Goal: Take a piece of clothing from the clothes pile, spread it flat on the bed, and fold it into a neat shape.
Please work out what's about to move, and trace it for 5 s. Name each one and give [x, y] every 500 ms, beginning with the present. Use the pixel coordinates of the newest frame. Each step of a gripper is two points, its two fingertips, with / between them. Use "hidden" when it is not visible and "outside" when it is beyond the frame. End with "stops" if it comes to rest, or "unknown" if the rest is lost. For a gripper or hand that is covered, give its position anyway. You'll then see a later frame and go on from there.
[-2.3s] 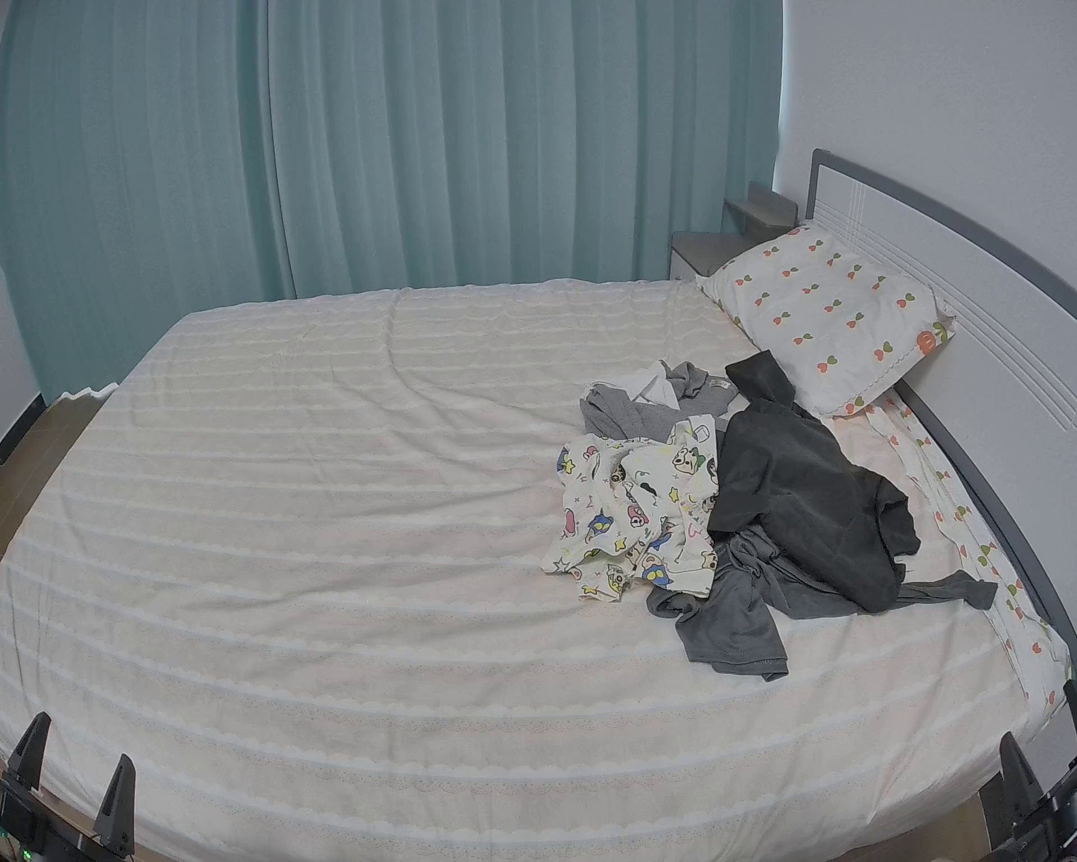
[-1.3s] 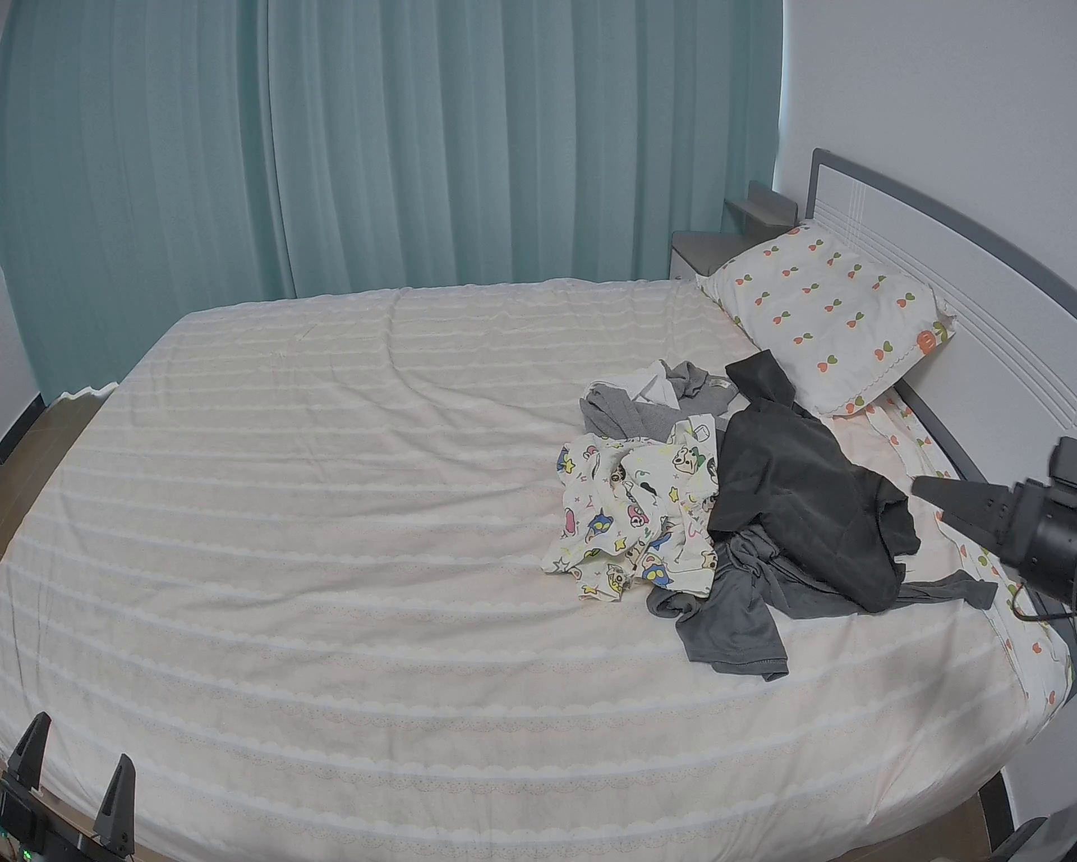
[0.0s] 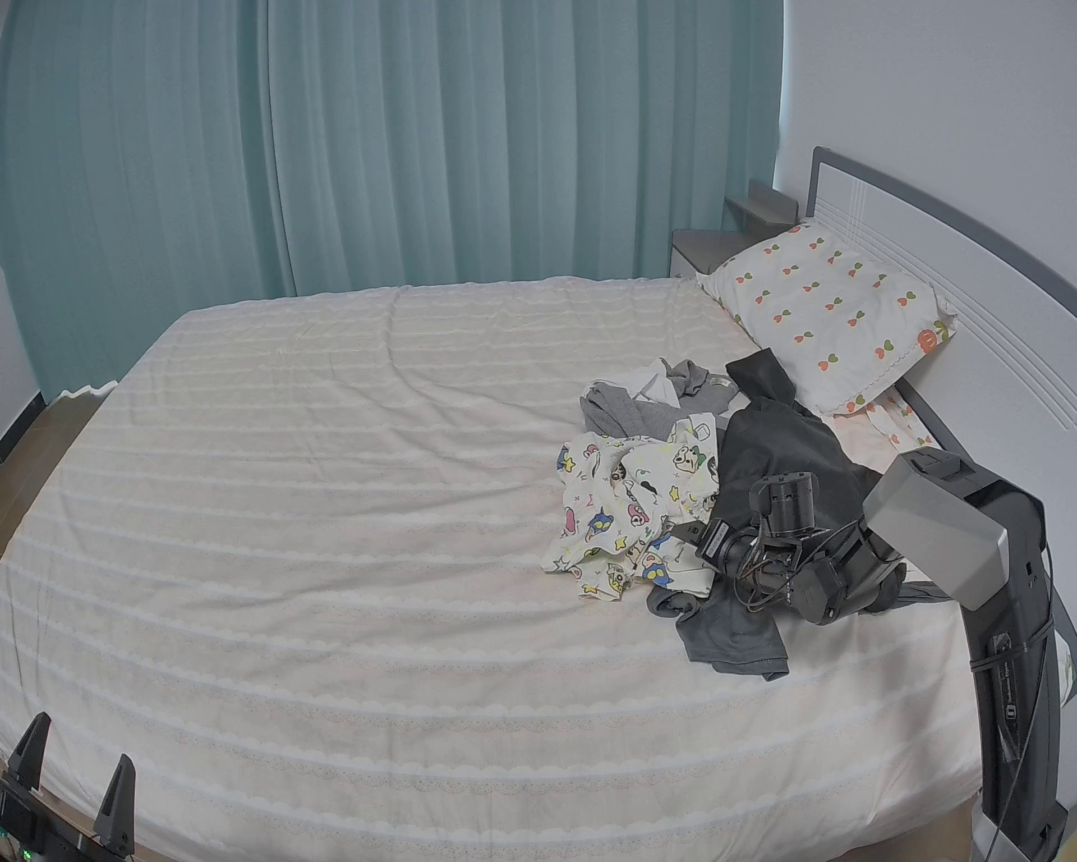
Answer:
white cartoon-print pajama shirt: [636, 510] [636, 510] [636, 510] [638, 513] [645, 520] [654, 524] [654, 529] stops
robot's right gripper: [675, 533]/[723, 567] [655, 537]/[706, 569] [661, 553]/[683, 566] [685, 569]/[688, 571] [705, 562]/[708, 564] [736, 592]/[739, 593] [739, 579]/[783, 602] [699, 597]/[747, 615] [675, 614]/[725, 628] [656, 602]/[708, 614] [634, 599]/[687, 608]

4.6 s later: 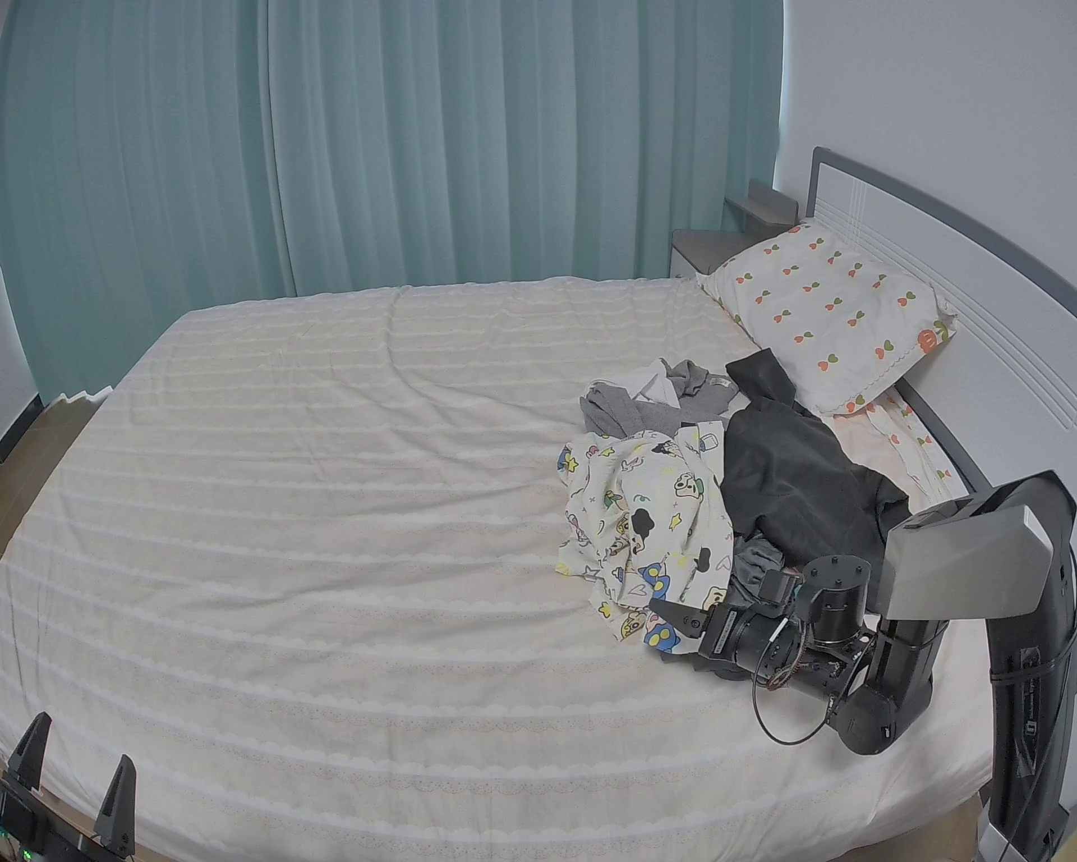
white cartoon-print pajama shirt: [650, 532] [644, 530] [647, 532] [645, 531] [641, 528] [645, 532] [653, 550] stops
robot's right gripper: [653, 599]/[705, 611] [637, 597]/[689, 607] [648, 597]/[699, 610] [627, 595]/[680, 609] [661, 606]/[663, 607] [684, 597]/[686, 598] [715, 673]/[717, 673] [708, 684]/[742, 687] [669, 687]/[720, 686] [663, 685]/[681, 684] [680, 680]/[683, 680]

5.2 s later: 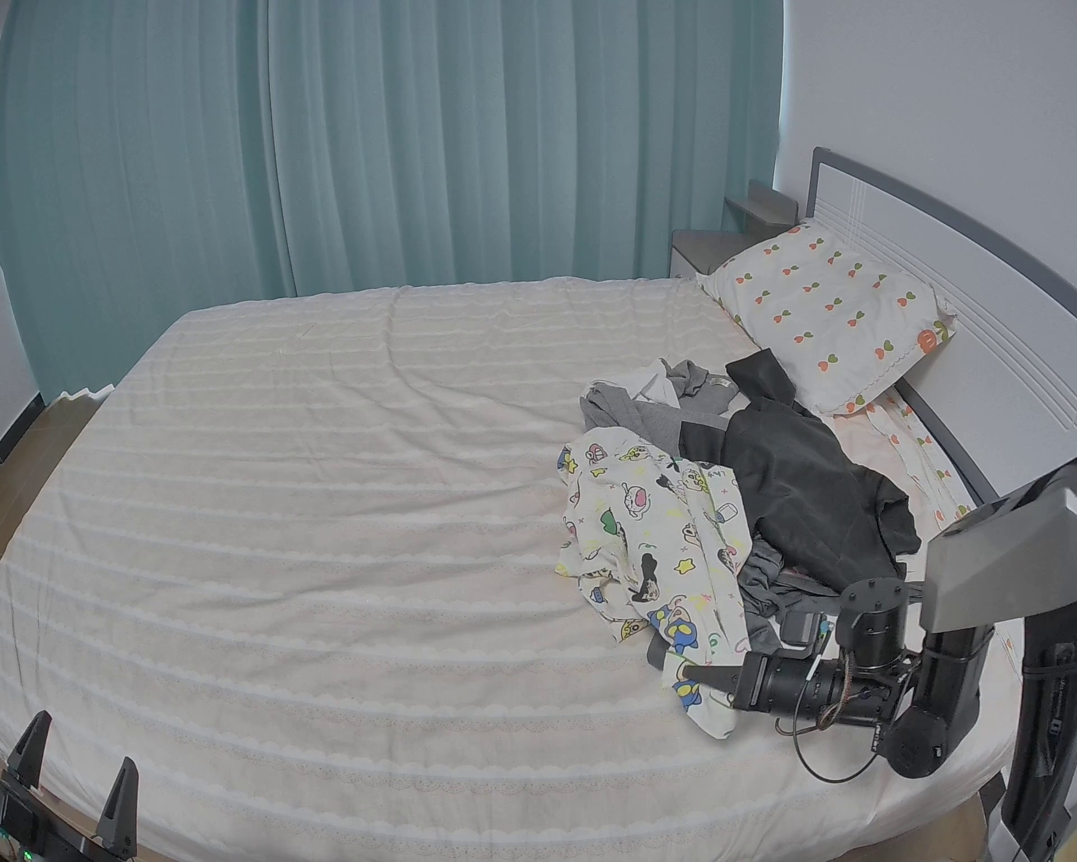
white cartoon-print pajama shirt: [660, 554] [658, 534] [653, 519] [644, 499] [638, 491] [641, 479] [644, 469] [650, 469] [658, 476] [666, 483] [659, 475]
robot's left gripper: [50, 715]/[129, 759] [34, 628]/[102, 708] [257, 592]/[327, 671] [415, 648]/[503, 704] [465, 665]/[560, 717] [484, 663]/[583, 693] [508, 702]/[601, 733] [507, 731]/[596, 764] [486, 746]/[572, 784] [498, 735]/[585, 770] [501, 747]/[587, 785]
robot's right gripper: [689, 664]/[692, 664] [692, 563]/[694, 564] [641, 404]/[642, 406] [598, 225]/[599, 231] [589, 191]/[591, 198] [600, 167]/[601, 175] [606, 143]/[607, 151] [636, 148]/[637, 155] [650, 161]/[651, 167] [650, 165]/[651, 171] [636, 158]/[637, 165]

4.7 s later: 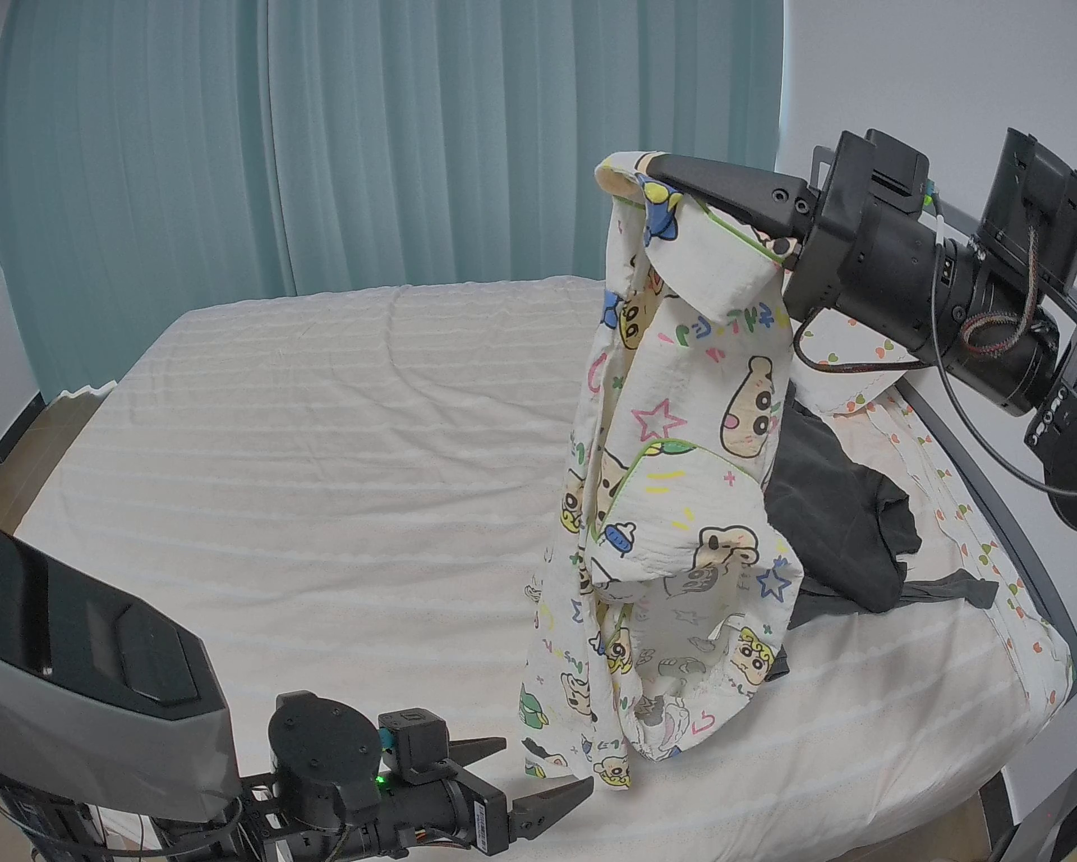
white cartoon-print pajama shirt: [671, 483] [650, 470] [633, 458] [634, 453] [638, 454] [661, 489] [661, 513] [611, 465] [593, 445] [595, 461] [603, 463]
robot's left gripper: [499, 744]/[584, 782] [508, 743]/[597, 779] [510, 715]/[604, 743] [510, 692]/[605, 713] [538, 709]/[543, 710] [489, 664]/[493, 664] [351, 443]/[355, 442] [268, 275]/[272, 273] [261, 315]/[265, 312] [262, 342]/[266, 340] [254, 349]/[257, 347]
robot's right gripper: [653, 163]/[654, 169] [621, 137]/[622, 144] [598, 124]/[600, 131] [599, 119]/[601, 127] [615, 117]/[617, 125] [685, 165]/[686, 172] [778, 234]/[779, 239] [786, 110]/[787, 116] [758, 150]/[759, 156] [755, 152]/[756, 159] [766, 156]/[766, 163]

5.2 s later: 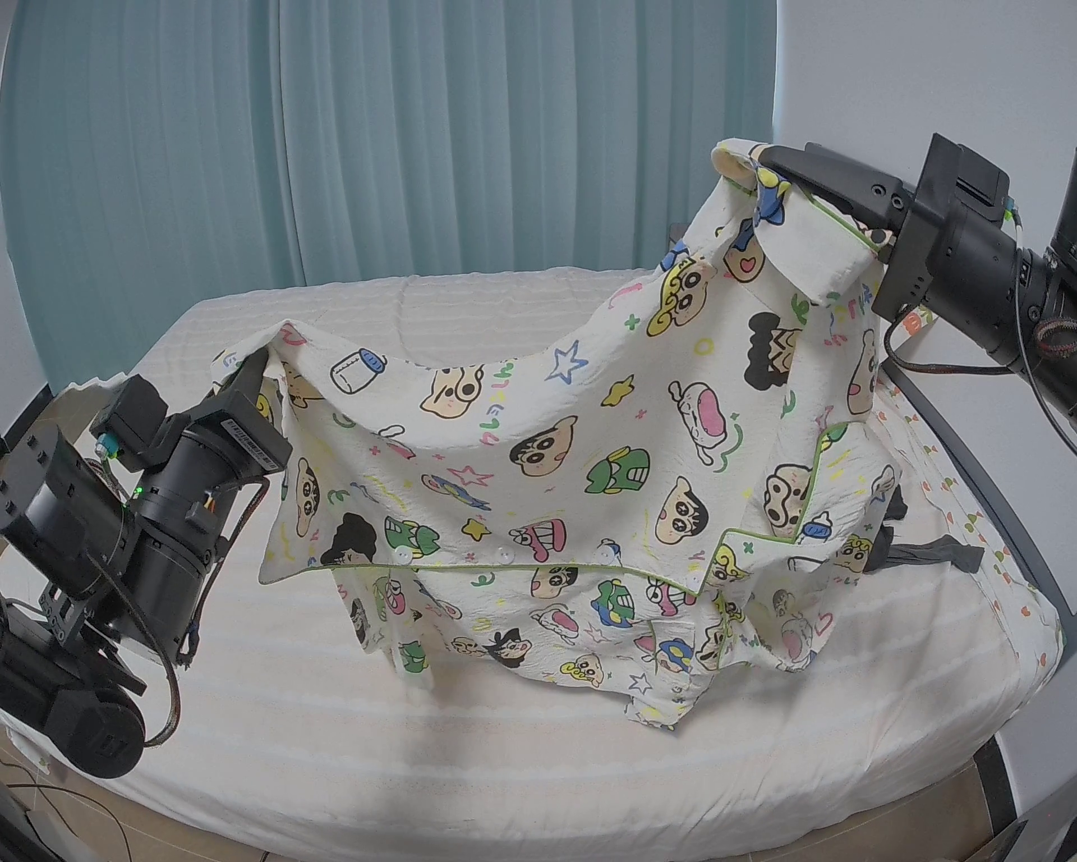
white cartoon-print pajama shirt: [606, 465] [585, 482] [566, 494] [557, 495] [555, 503] [577, 476] [594, 472] [585, 528] [575, 582] [568, 597] [567, 626]
robot's left gripper: [251, 359]/[255, 357] [241, 358]/[245, 356] [237, 357]/[241, 355] [226, 354]/[230, 352] [225, 360]/[228, 358] [213, 366]/[217, 364] [182, 345]/[186, 343] [185, 397]/[188, 395] [240, 446]/[244, 445] [291, 419]/[295, 417] [328, 454]/[332, 453]
robot's right gripper: [765, 155]/[766, 162] [754, 201]/[754, 207] [728, 215]/[729, 222] [724, 211]/[725, 217] [747, 240]/[748, 246] [810, 224]/[809, 231] [892, 181]/[888, 189] [868, 238]/[866, 244] [793, 321]/[794, 326] [764, 334]/[766, 337] [732, 364]/[734, 367]

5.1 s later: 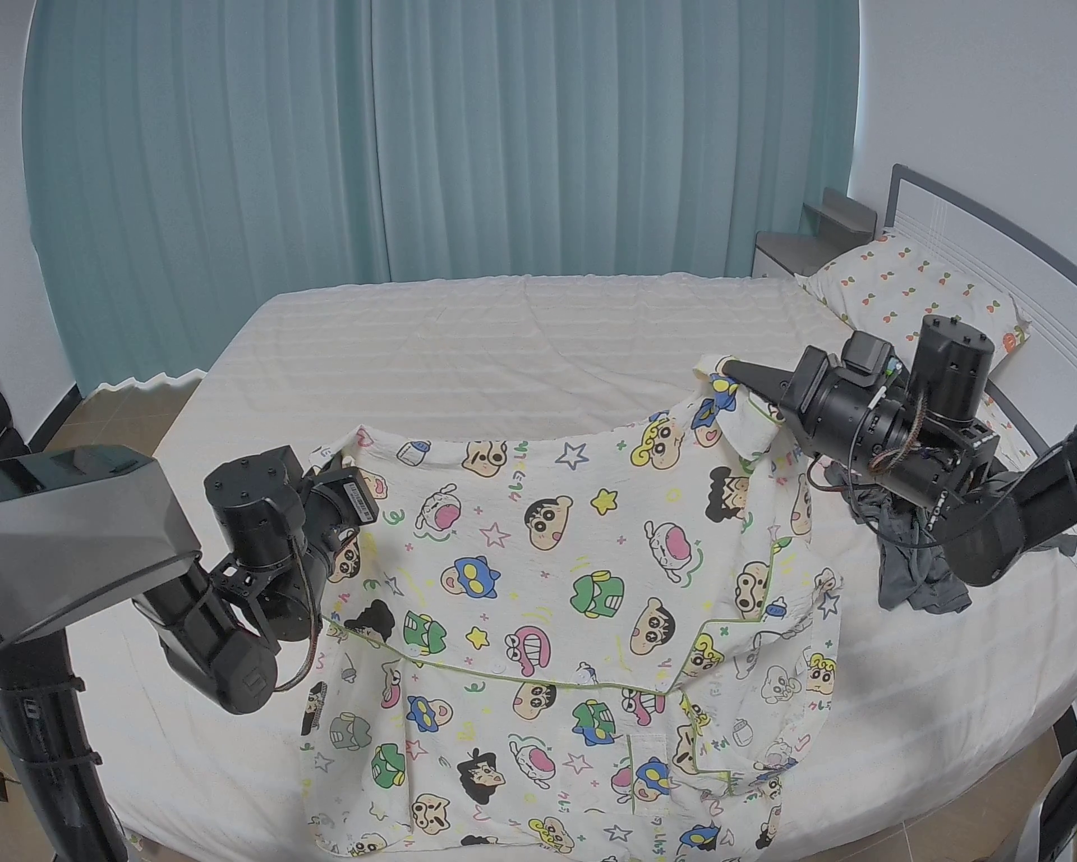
white cartoon-print pajama shirt: [567, 631] [560, 646] [553, 670] [552, 689] [552, 689] [552, 689] [552, 689] [552, 689] [557, 689] [574, 688] [601, 684]
robot's left gripper: [333, 463]/[336, 462] [349, 496]/[352, 495] [334, 505]/[381, 492] [309, 513]/[371, 490] [305, 564]/[365, 532] [298, 622]/[349, 574] [294, 634]/[342, 582] [295, 637]/[344, 586] [301, 640]/[351, 590] stops
robot's right gripper: [724, 375]/[726, 378] [696, 417]/[698, 419] [663, 426]/[701, 462] [682, 433]/[718, 475] [735, 535]/[773, 573] [772, 642]/[817, 656] [740, 668]/[793, 672] [759, 668]/[764, 668] [789, 657]/[791, 658] [833, 628]/[836, 628] [853, 615]/[856, 616]

